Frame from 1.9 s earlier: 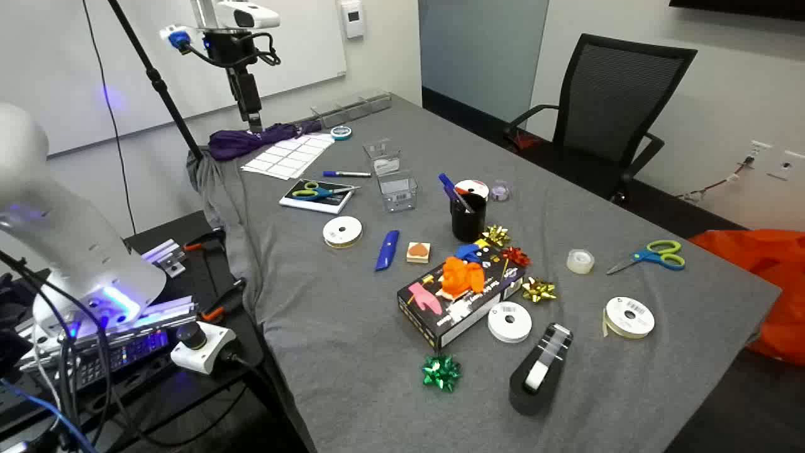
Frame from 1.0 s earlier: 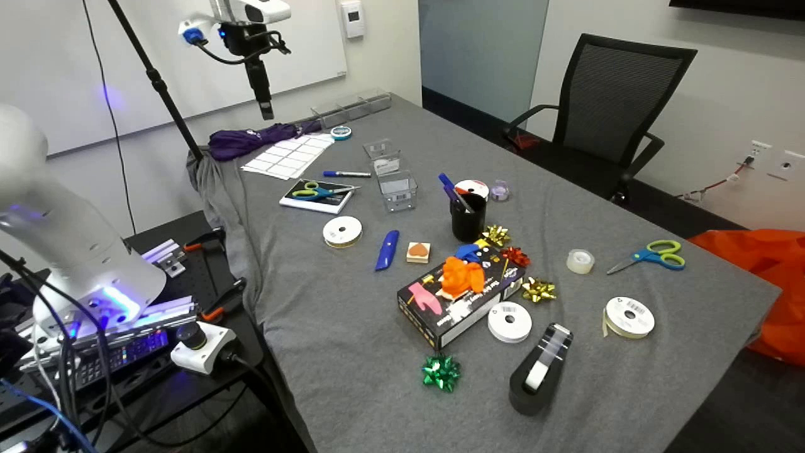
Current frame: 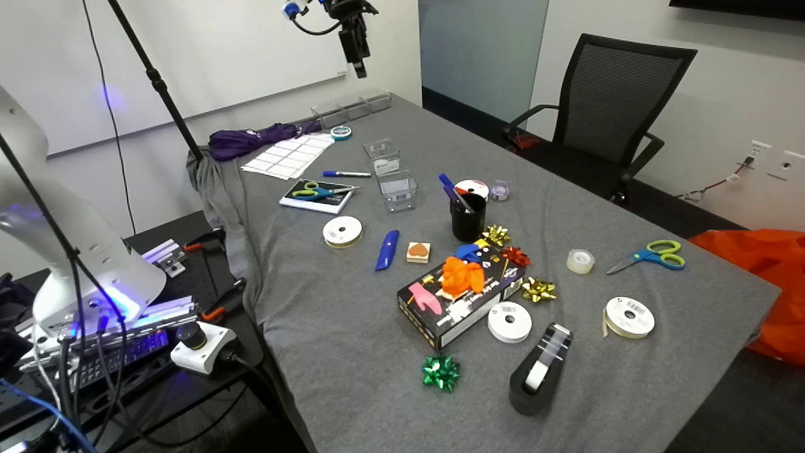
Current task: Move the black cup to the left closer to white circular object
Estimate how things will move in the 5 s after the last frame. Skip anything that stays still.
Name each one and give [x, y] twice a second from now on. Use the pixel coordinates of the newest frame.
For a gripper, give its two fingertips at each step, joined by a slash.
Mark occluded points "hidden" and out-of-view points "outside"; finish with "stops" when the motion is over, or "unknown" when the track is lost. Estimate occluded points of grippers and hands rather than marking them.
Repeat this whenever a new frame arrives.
gripper: [363, 75]/[365, 56] [399, 75]/[403, 58] [400, 76]/[404, 59] [430, 88]/[438, 72] [442, 125]/[451, 110] [451, 142]/[453, 127] [455, 145]/[455, 130] [458, 155]/[459, 139] [466, 165]/[467, 148] [470, 184]/[470, 167] [473, 199]/[473, 181]

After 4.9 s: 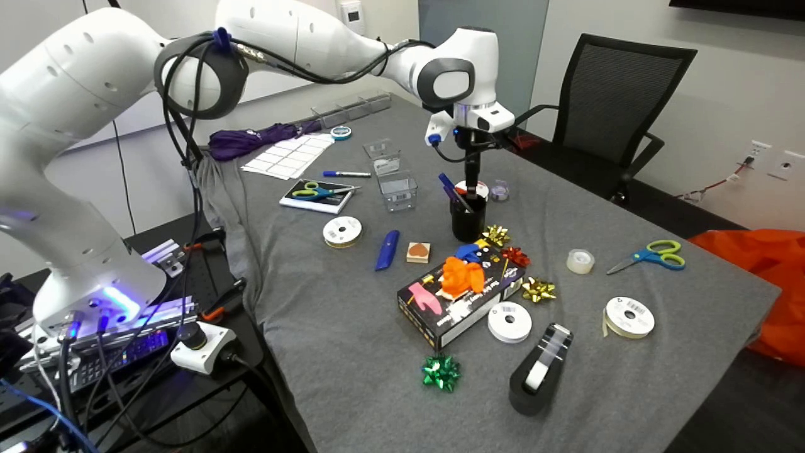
black mug with pens: [468, 218] [468, 218] [470, 218] [472, 218] [475, 214] [476, 206] [472, 215] [458, 218] [446, 218] [439, 224] [423, 224]
gripper: [472, 197]/[472, 180] [475, 206]/[474, 192] [477, 206]/[477, 201] [477, 205]/[477, 204] [478, 202]/[478, 201] [478, 190]/[478, 188] [473, 203]/[473, 202] [457, 202]/[456, 200] [444, 202]/[443, 201] [437, 210]/[436, 208] [420, 212]/[419, 211]

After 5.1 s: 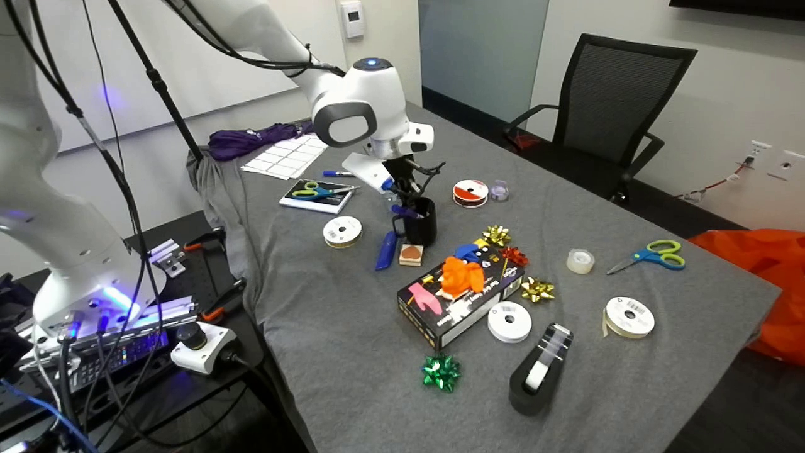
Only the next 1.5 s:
black mug with pens: [418, 223] [385, 218] [380, 218] [378, 219]
gripper: [411, 210]/[409, 209] [376, 205]/[375, 204] [369, 204]/[368, 203] [376, 205]/[364, 197]

